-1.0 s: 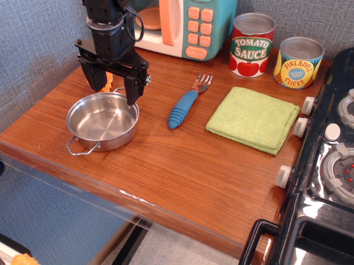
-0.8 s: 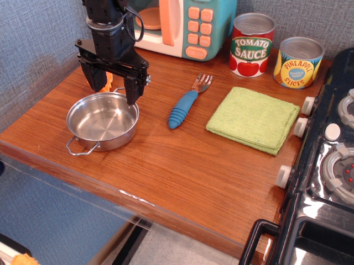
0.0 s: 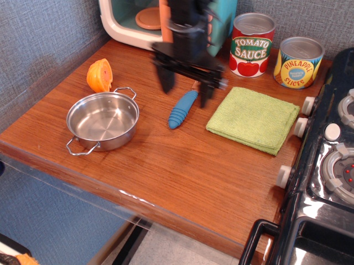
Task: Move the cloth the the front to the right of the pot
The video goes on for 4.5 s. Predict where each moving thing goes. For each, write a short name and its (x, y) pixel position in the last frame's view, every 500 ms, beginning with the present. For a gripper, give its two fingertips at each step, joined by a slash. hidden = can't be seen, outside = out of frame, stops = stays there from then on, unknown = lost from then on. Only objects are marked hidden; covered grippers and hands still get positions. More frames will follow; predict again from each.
green folded cloth: (253, 119) (255, 120) (258, 123) (264, 123) (267, 125) (255, 130) (197, 154) (175, 179) (169, 196) (167, 197)
black robot gripper: (166, 92)/(203, 107) (204, 107)/(240, 120) (222, 113)/(257, 125) (235, 108)/(271, 123) (242, 115)/(275, 134) (231, 119)/(263, 140) (174, 141)/(206, 167) (150, 160)/(181, 189) (141, 155)/(176, 179) (134, 128)/(171, 149)

